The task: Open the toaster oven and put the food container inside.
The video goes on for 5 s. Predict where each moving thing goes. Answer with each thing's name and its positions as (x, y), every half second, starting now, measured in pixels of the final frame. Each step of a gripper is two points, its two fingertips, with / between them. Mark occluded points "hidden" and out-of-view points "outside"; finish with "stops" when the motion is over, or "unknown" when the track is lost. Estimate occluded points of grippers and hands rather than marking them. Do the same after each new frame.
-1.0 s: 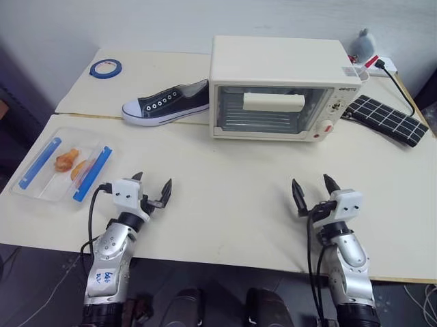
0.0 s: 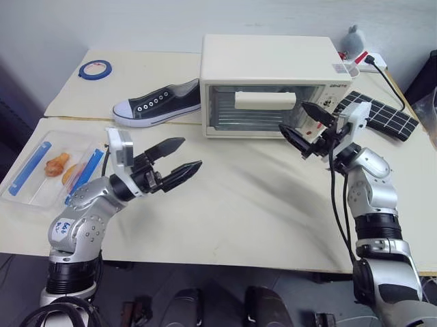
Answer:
glass toaster oven door with white handle: (262, 110) (263, 127) (262, 142) (261, 153) (256, 162) (255, 162) (254, 162) (250, 161) (249, 161) (249, 161) (253, 161)
clear food container with blue clips: (52, 170) (52, 170) (53, 170) (55, 169) (56, 169) (54, 170) (53, 171) (47, 173) (46, 174) (57, 171) (166, 141)
left gripper: (185, 139)/(202, 161) (185, 129)/(198, 146) (192, 122)/(200, 131) (211, 139)/(215, 144) (222, 157)/(224, 159) outside outside (10, 185)/(12, 189) (37, 196)/(40, 200) (33, 193)/(38, 196) (131, 137)/(133, 140)
right gripper: (279, 125)/(301, 103) (271, 155)/(291, 130) (275, 181)/(295, 155) (297, 199)/(318, 175) (307, 203)/(331, 178) (280, 205)/(297, 175) (252, 207)/(263, 172) (237, 210)/(244, 172) (239, 212)/(246, 176) (244, 213)/(252, 176) (287, 208)/(306, 178)

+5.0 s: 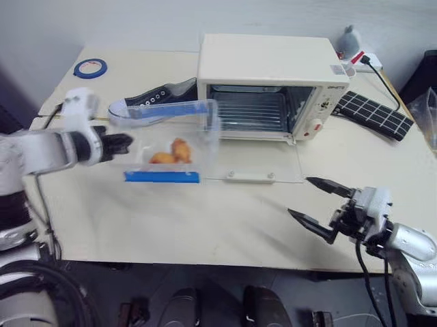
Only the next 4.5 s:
clear food container with blue clips: (166, 141) (240, 151) (249, 152) (254, 148) (256, 137) (257, 126) (257, 114) (253, 107) stops
left gripper: (131, 137)/(133, 140) (208, 142)/(208, 146) (220, 135)/(220, 139) (227, 131)/(228, 135) (229, 140)/(230, 144) (231, 150)/(233, 152) (227, 141)/(229, 143) (218, 136)/(220, 138) (172, 160)/(179, 176) (163, 164)/(173, 191)
right gripper: (287, 208)/(306, 178) (300, 213)/(329, 187) (296, 211)/(327, 185) (295, 199)/(322, 177) (289, 176)/(304, 162) (283, 152)/(287, 147) (282, 141)/(284, 138) (285, 142)/(287, 139) (310, 175)/(311, 173) (289, 170)/(290, 167)

